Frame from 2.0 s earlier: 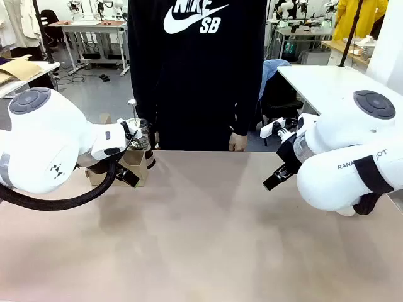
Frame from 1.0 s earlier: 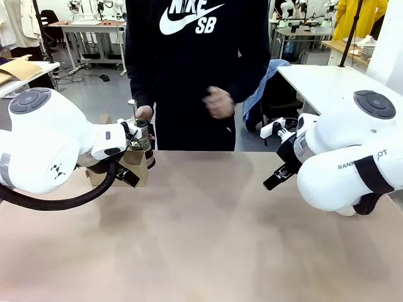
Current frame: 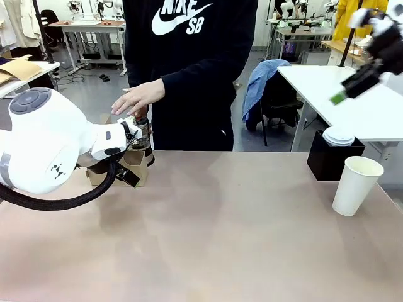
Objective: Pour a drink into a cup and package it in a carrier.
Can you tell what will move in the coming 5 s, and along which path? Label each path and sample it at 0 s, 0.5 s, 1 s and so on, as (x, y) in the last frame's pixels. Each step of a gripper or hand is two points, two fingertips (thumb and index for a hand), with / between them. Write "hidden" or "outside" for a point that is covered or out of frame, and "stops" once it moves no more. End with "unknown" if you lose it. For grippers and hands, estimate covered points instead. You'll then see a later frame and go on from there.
glass French press: (139, 142) (139, 142) (139, 142) (139, 142) (139, 142) (139, 142) (139, 142) (139, 142) (151, 134) (155, 117) (152, 98)
hand on the left: (135, 114)/(139, 124) (135, 114)/(139, 124) (135, 115)/(139, 124) (135, 115)/(139, 124) (135, 115)/(139, 124) (135, 115)/(139, 125) (136, 116)/(139, 125) (136, 116)/(140, 125) (149, 111)/(149, 120) (152, 95)/(150, 104) (148, 74)/(146, 84)
hand on the right: (123, 90)/(112, 108) (123, 92)/(114, 112) (123, 92)/(115, 114) (123, 93)/(116, 115) (123, 95)/(116, 116) (124, 100)/(118, 118) (125, 103)/(120, 119) (124, 106)/(120, 119) (139, 98)/(130, 115) (146, 79)/(134, 95) (145, 57)/(135, 69)
robot's right gripper: (346, 88)/(334, 101) (402, 118)/outside (402, 127)/outside (402, 138)/outside (390, 168)/(396, 186) (378, 176)/(384, 193) (371, 177)/(376, 194) (366, 174)/(369, 188) (352, 178)/(357, 192) (338, 179)/(344, 194) (335, 180)/(341, 193)

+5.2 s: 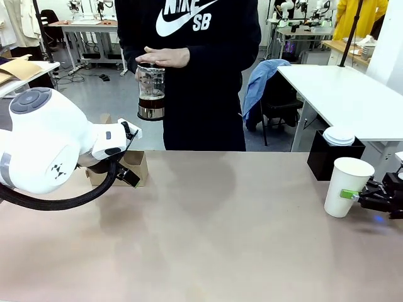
glass French press: (151, 91) (159, 91) (167, 91) (182, 86) (199, 88) (212, 94) (215, 99) (218, 104) (221, 104) (223, 102) (224, 102)
tall white paper cup: (347, 187) (329, 163) (311, 139) (268, 133) (249, 137) (244, 139) (244, 140) stops
hand on the left: (146, 65)/(144, 77) (154, 66)/(152, 77) (162, 66)/(159, 77) (177, 60)/(174, 74) (192, 63)/(189, 77) (207, 71)/(204, 82) (216, 74)/(212, 85) (225, 78)/(221, 89) (231, 79)/(227, 89) (236, 80)/(231, 88) (239, 79)/(233, 88)
hand on the right: (145, 48)/(136, 60) (156, 48)/(147, 59) (168, 48)/(158, 58) (187, 44)/(180, 53) (201, 50)/(204, 57) (212, 59)/(223, 69) (220, 67)/(233, 80) (227, 75)/(244, 92) (231, 76)/(248, 96) (235, 76)/(250, 99) (238, 73)/(252, 99)
robot's right gripper: (335, 180)/(341, 193) (334, 173)/(335, 184) (309, 135)/(301, 141) (261, 125)/(251, 131) (243, 137)/(236, 144) stops

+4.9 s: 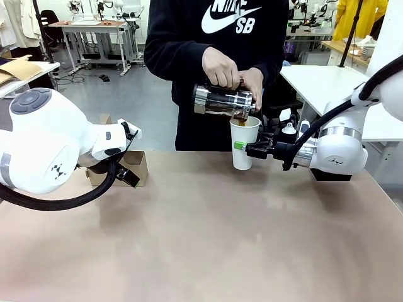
glass French press: (224, 101) (224, 104) (215, 109) (159, 125) (131, 136) (125, 138) stops
hand on the left: (240, 80)/(235, 88) (233, 77)/(227, 89) (207, 86)/(203, 97) (157, 99)/(153, 111) (136, 111)/(134, 121) (148, 125)/(146, 134) (169, 141)/(166, 148) (186, 149)/(182, 155) (197, 146)/(193, 151) (211, 135)/(212, 149) (228, 130)/(231, 153)
hand on the right: (238, 75)/(252, 101) (239, 64)/(251, 92) (211, 59)/(215, 79) (162, 75)/(153, 95) (136, 91)/(124, 109) (175, 107)/(168, 121) (231, 124)/(230, 134) (286, 128)/(291, 135) (331, 116)/(340, 126) (301, 108)/(309, 118) (246, 94)/(245, 107)

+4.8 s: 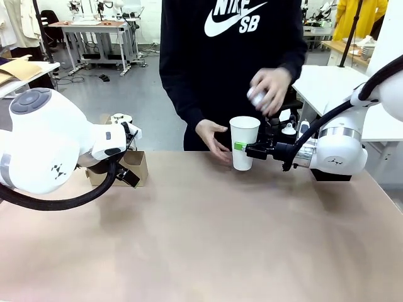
glass French press: (125, 138) (125, 138) (125, 138) (125, 138) (125, 138) (125, 138) (128, 137) (147, 132) (193, 116) (249, 95) (293, 76)
tall white paper cup: (244, 143) (244, 144) (244, 145) (244, 145) (244, 145) (244, 145) (247, 126) (258, 90) (265, 74) stops
white plastic lid: (259, 97) (251, 113) (246, 126) (246, 125) (246, 125) (246, 125) (249, 103) (261, 60) (268, 41) stops
hand on the left: (227, 129)/(230, 152) (229, 131)/(233, 155) (230, 133)/(234, 155) (220, 130)/(227, 147) (160, 145)/(157, 151) (133, 122)/(136, 131) (129, 115)/(133, 125) (144, 110)/(148, 119) (184, 95)/(186, 103) (238, 78)/(239, 87) (284, 63)/(282, 71)
hand on the right: (251, 86)/(250, 99) (238, 106)/(238, 118) (233, 120)/(235, 132) (257, 107)/(268, 120) (245, 123)/(248, 131) (254, 135)/(258, 142) (255, 146)/(259, 150) (250, 143)/(251, 148) (246, 129)/(244, 135) (242, 111)/(240, 118) outside
robot's right gripper: (241, 138)/(234, 145) (241, 138)/(234, 146) (241, 140)/(234, 147) (240, 140)/(234, 147) (240, 140)/(234, 147) (240, 140)/(234, 147) (242, 123)/(236, 130) (250, 83)/(245, 87) (259, 66)/(254, 70) (258, 70)/(252, 73) (258, 69)/(253, 73)

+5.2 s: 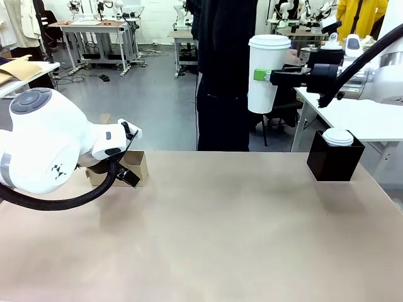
brown cardboard cup carrier: (117, 161) (117, 161) (117, 161) (117, 161) (117, 161) (117, 161) (117, 161) (117, 161) (117, 161) (117, 161) (120, 151)
white lidded paper cup: hidden (98, 155) (98, 155) (98, 155) (98, 155) (98, 155) (98, 155) (98, 155) (98, 155) (98, 154) (101, 144)
hand on the left: (301, 58)/(298, 65) outside outside outside outside outside (273, 115)/(265, 119) (273, 113)/(266, 118) (278, 116)/(271, 121) (283, 121)/(276, 125) (279, 117)/(272, 121)
robot's left gripper: (139, 187)/(118, 173) (140, 162)/(116, 150) (130, 111)/(99, 104) (114, 113)/(84, 111) (117, 119)/(87, 117) (118, 120)/(88, 119) (117, 128)/(105, 127) (113, 129)/(110, 129) (114, 130)/(114, 130) (114, 130)/(114, 130) (115, 121)/(115, 121)

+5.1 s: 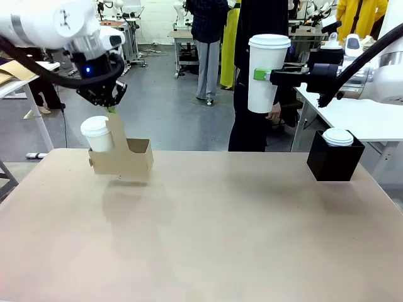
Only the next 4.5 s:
tall white paper cup: (266, 75) (266, 74) (266, 74) (266, 74) (266, 74) (266, 74) (265, 79) (259, 107) (253, 135) (251, 140)
white plastic lid: (269, 42) (269, 41) (269, 41) (269, 40) (269, 40) (269, 40) (268, 46) (262, 75) (255, 104) (254, 110)
brown cardboard cup carrier: (121, 149) (147, 169) (172, 189) (193, 206) stops
white lidded paper cup: (101, 142) (127, 162) (152, 182) (172, 198) (173, 201) stops
hand on the left: (278, 116)/(271, 120) (267, 113)/(261, 117) (255, 109)/(250, 113) (246, 106)/(241, 110) outside outside outside outside (184, 133)/(181, 137) (167, 146)/(164, 150)
hand on the right: outside outside outside outside (265, 101)/(266, 104) (236, 105)/(236, 108) (232, 107)/(232, 111) outside outside (231, 144)/(234, 149)
robot's left gripper: (116, 116)/(116, 116) (150, 110)/(149, 110) (180, 149)/(179, 149) (196, 172)/(196, 172) (197, 175)/(196, 175) (202, 174)/(191, 174) (211, 166)/(182, 167) (204, 139)/(169, 141) (146, 123)/(115, 127) (122, 139)/(96, 141)
robot's right gripper: (258, 69)/(252, 72) (258, 68)/(252, 72) (258, 68)/(253, 71) (258, 68)/(253, 71) (258, 68)/(253, 71) (258, 68)/(253, 71) (258, 68)/(253, 72) (245, 95)/(244, 100) (239, 128)/(244, 136) (237, 133)/(243, 143)

